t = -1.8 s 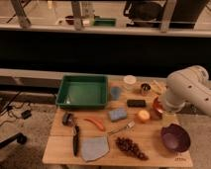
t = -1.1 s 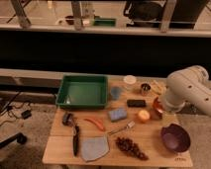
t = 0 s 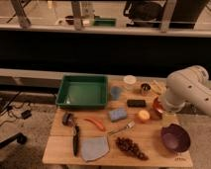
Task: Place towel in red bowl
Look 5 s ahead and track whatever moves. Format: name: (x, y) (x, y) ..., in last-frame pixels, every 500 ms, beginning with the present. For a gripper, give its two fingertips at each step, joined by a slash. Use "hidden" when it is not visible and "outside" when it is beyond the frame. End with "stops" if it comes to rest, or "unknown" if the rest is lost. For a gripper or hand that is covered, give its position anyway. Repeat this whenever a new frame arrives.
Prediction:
robot's right gripper: (165, 123)/(159, 99) (165, 123)/(159, 99) (157, 126)/(151, 102) (142, 132)/(135, 107) (143, 132)/(135, 107) (141, 135)/(132, 109) (123, 144)/(112, 119) (119, 146)/(107, 121) (117, 148)/(105, 123) (101, 156)/(87, 133) (95, 160)/(80, 138)

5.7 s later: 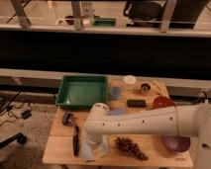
grey-blue towel: (95, 149) (95, 149) (95, 149) (95, 149) (95, 151) (94, 151) (92, 148) (91, 135) (95, 127) (104, 124) (114, 121)
robot's right gripper: (96, 158)/(82, 137) (97, 159)/(83, 138) (98, 159)/(85, 139) (99, 159)/(86, 139) (96, 154)/(89, 144) (94, 151)/(91, 147) (91, 146)/(88, 141) (92, 130)/(89, 125) (93, 126)/(91, 121) (95, 126)/(92, 121) (111, 125)/(109, 119)

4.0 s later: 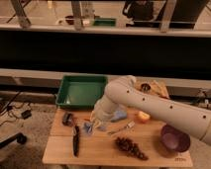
grey-blue towel: (95, 127) (104, 124) (114, 121) (124, 118) (131, 113) (134, 111) (139, 109) (149, 106) (155, 102) (161, 100) (165, 99)
robot's right gripper: (93, 126)/(91, 121) (95, 126)/(92, 121) (111, 125)/(109, 119) (124, 116)/(123, 111) (131, 111)/(130, 106) (131, 111)/(130, 106) (139, 107)/(139, 102) (149, 103)/(149, 99) (156, 100)/(156, 95) (166, 98)/(167, 94) (166, 96)/(167, 92)

